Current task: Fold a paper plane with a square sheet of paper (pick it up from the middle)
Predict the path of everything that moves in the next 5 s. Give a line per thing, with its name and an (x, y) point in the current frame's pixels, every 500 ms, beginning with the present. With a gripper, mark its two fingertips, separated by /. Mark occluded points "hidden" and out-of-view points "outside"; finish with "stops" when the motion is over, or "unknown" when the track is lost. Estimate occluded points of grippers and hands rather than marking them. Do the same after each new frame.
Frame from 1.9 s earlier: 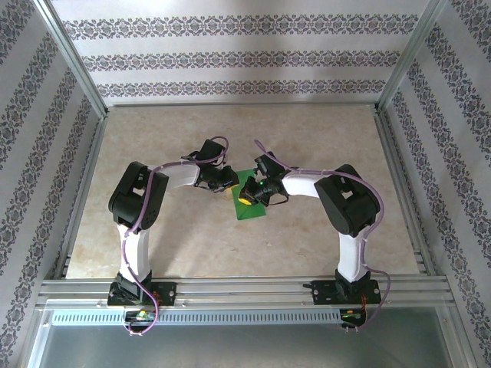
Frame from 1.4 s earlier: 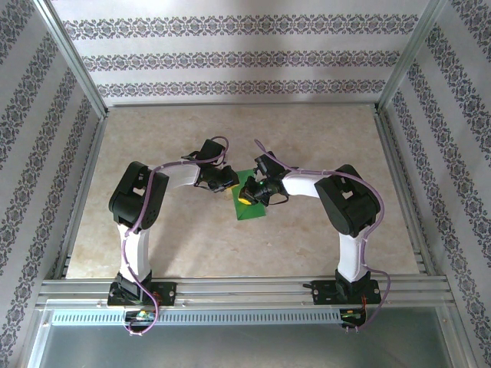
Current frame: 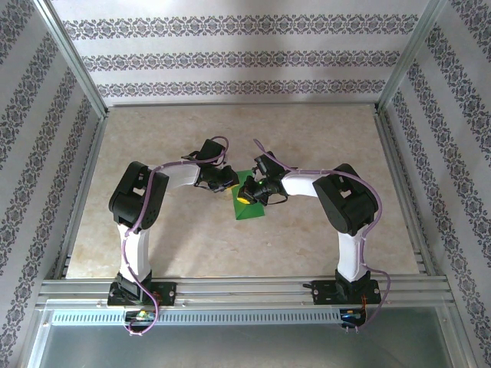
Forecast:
robot's left gripper: (234, 186)/(237, 184) (234, 186)/(237, 184) (212, 173)/(217, 169) (212, 181)/(217, 177) (220, 189)/(225, 185) (225, 192)/(231, 188) (226, 194)/(231, 191) (236, 195)/(237, 194) stops

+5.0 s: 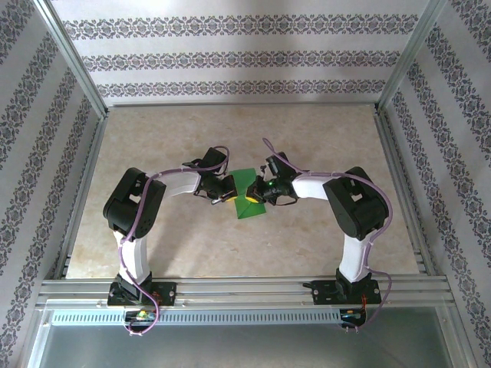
robot's left gripper: (235, 197)/(235, 197) (235, 197)/(235, 197) (243, 194)/(245, 193) (244, 211)/(246, 210) (242, 215)/(243, 215) (241, 217)/(241, 217) (235, 214)/(236, 214) (240, 209)/(241, 209) stops

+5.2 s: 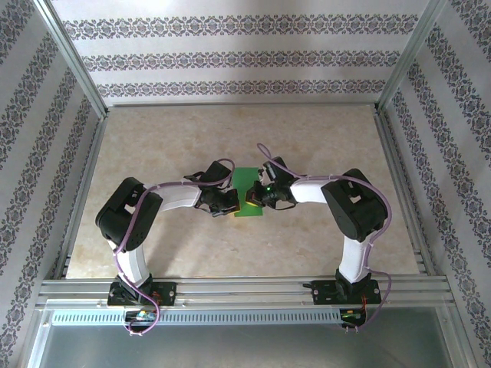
robot's left gripper: (237, 211)/(237, 210) (237, 210)/(237, 210) (237, 210)/(237, 210) (237, 210)/(238, 210) (237, 210)/(238, 210) (244, 201)/(245, 200) (247, 202)/(248, 202) (235, 217)/(236, 216) (235, 207)/(236, 207) (243, 191)/(244, 190) (237, 193)/(237, 193)
robot's right gripper: (247, 200)/(247, 200) (271, 186)/(271, 186) (255, 196)/(255, 196) (254, 192)/(255, 192) (250, 188)/(250, 188) (253, 191)/(253, 191) (253, 191)/(253, 192) (253, 192)/(253, 192) (254, 191)/(255, 192) (259, 183)/(265, 188) (258, 191)/(263, 195)

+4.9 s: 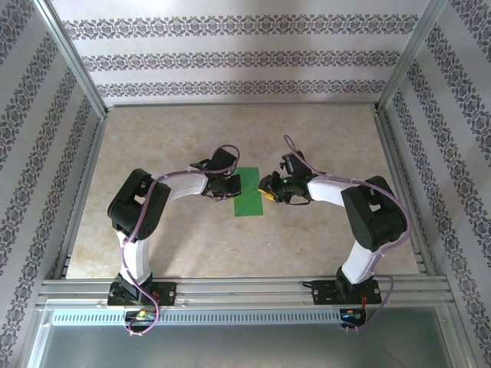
green folded paper: (247, 191) (247, 191) (247, 190) (247, 191) (247, 190) (250, 178) (246, 166) (248, 162) (232, 156) (217, 159) (216, 176)
robot's left gripper: (237, 193)/(238, 193) (237, 193)/(237, 193) (237, 193)/(237, 193) (237, 193)/(237, 193) (237, 193)/(237, 193) (221, 175)/(231, 167) (240, 178)/(247, 163) (245, 169)/(247, 163) (238, 171)/(238, 171) (211, 157)/(211, 157) (217, 176)/(219, 177)
robot's right gripper: (259, 189)/(264, 194) (256, 192)/(261, 196) (254, 191)/(259, 195) (252, 191)/(255, 194) (248, 190)/(250, 192) (253, 177)/(253, 177) (250, 162)/(250, 162) (253, 161)/(253, 162) (263, 163)/(267, 169) (288, 164)/(302, 170) (299, 169)/(315, 177)

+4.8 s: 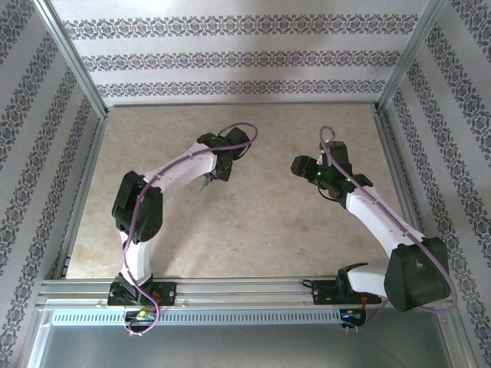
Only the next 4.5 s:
green folded paper: (213, 171) (220, 183) (220, 183) (220, 183) (229, 184) (238, 186) (243, 186) (240, 186) stops
robot's left gripper: (209, 171)/(210, 171) (227, 185)/(238, 188) (185, 177)/(206, 170) (169, 185)/(190, 172) (178, 187)/(198, 174) (203, 193)/(223, 183) (216, 200)/(233, 191) (221, 203)/(231, 197) (225, 207)/(233, 202) (228, 206)/(234, 202)
robot's right gripper: (296, 165)/(312, 172) (301, 174)/(315, 182) (252, 183)/(262, 186) (216, 191)/(224, 193) (226, 201)/(234, 201) (243, 189)/(252, 190) stops

